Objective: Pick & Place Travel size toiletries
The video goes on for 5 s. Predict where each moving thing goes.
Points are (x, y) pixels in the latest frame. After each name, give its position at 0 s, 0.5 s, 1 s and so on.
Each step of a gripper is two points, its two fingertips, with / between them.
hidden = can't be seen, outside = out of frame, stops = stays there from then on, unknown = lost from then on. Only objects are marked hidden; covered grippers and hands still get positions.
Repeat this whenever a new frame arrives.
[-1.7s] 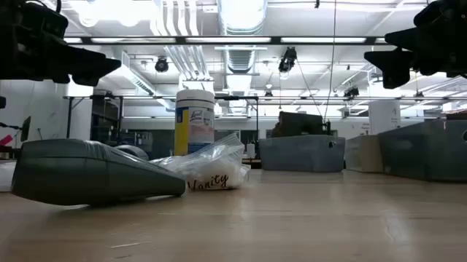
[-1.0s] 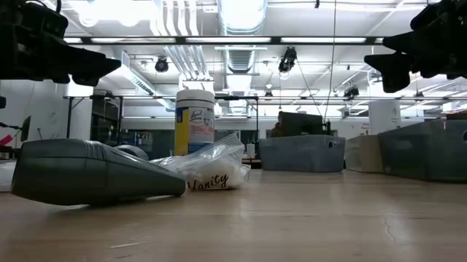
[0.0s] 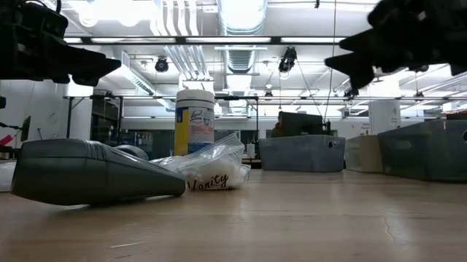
clear bag labeled Vanity Pack: (209, 166) (209, 166) (209, 166) (209, 166) (209, 166) (208, 167) (206, 169) (210, 157) (219, 139) (229, 131) (250, 108)
robot's right gripper: (335, 48)/(322, 64) (278, 71)/(270, 81) (234, 93)/(226, 102) (220, 125)/(214, 131) (223, 130)/(216, 134) (224, 144)/(218, 144) (213, 177)/(210, 175) (223, 152)/(223, 152) (229, 124)/(229, 124) (235, 124)/(235, 124) (260, 91)/(260, 91)

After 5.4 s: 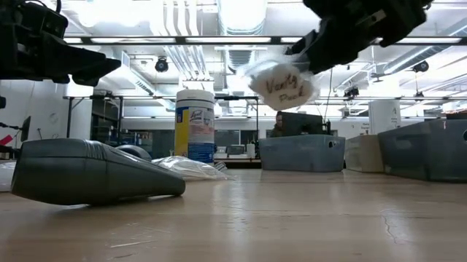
clear bag labeled Vanity Pack: (280, 84) (306, 78) (310, 81) (309, 84) (310, 89) (298, 102) (289, 117) (288, 130) (286, 143) (284, 150) (283, 152)
robot's right gripper: (290, 72)/(290, 72) (316, 69)/(316, 69) (312, 74)/(312, 74) (311, 77)/(311, 77) (314, 80)/(314, 80) (296, 96)/(296, 96) (284, 109)/(284, 109) (287, 123)/(287, 123) (282, 139)/(282, 139) (281, 134)/(284, 133) (283, 135)/(292, 133)

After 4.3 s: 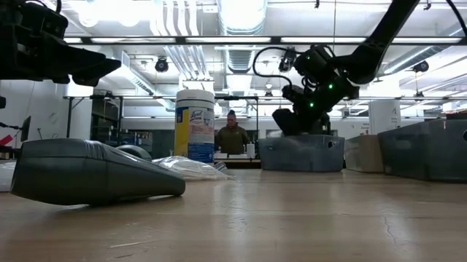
robot's right gripper: (281, 136)/(281, 136) (281, 134)/(289, 132) (285, 129)/(295, 127) (285, 112)/(294, 113) (277, 103)/(283, 104) (259, 66)/(263, 71) (255, 46)/(257, 52) (203, 67)/(207, 71) (169, 124)/(173, 120) (181, 157)/(183, 154) (187, 163)/(187, 162)

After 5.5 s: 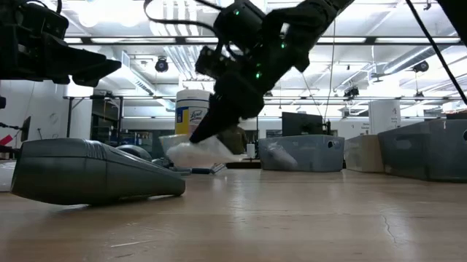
clear bag with white contents: (199, 151) (220, 88) (252, 64) (258, 80) (263, 91) (272, 99) (283, 108) (289, 124) (289, 142) (289, 148) (289, 150)
robot's right gripper: (192, 139)/(192, 139) (218, 76)/(218, 76) (251, 53)/(251, 53) (255, 69)/(255, 69) (259, 81)/(259, 81) (267, 90)/(267, 90) (280, 100)/(280, 100) (286, 117)/(286, 117) (282, 138)/(282, 138) (284, 140)/(286, 141) (283, 138)/(291, 139)

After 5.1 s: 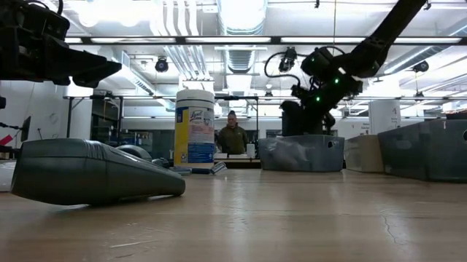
blue disposable razor: (209, 170) (209, 170) (209, 170) (209, 170) (209, 170) (209, 170) (209, 170) (211, 170) (216, 170) (220, 169) (229, 134)
robot's right gripper: (284, 134)/(292, 135) (291, 114)/(299, 115) (286, 108)/(291, 110) (257, 97)/(260, 99) (211, 106)/(213, 107) (194, 141)/(201, 140) (200, 159)/(207, 157) (206, 169)/(211, 167) (214, 174)/(216, 173) (219, 171)/(220, 171) (227, 137)/(228, 137)

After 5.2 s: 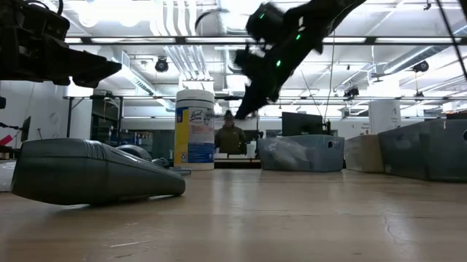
blue disposable razor: (233, 117) (270, 97) (304, 98) (332, 116) (351, 126) (360, 124) (371, 125) (371, 133) hidden hidden hidden
robot's right gripper: (237, 116)/(238, 116) (272, 87)/(273, 87) (309, 101)/(310, 102) (336, 119)/(337, 119) (356, 134)/(356, 134) (360, 123)/(361, 122) (372, 129)/(374, 129) (364, 138)/(368, 138) (360, 142)/(366, 143) (343, 130)/(353, 133) (331, 120)/(339, 124)

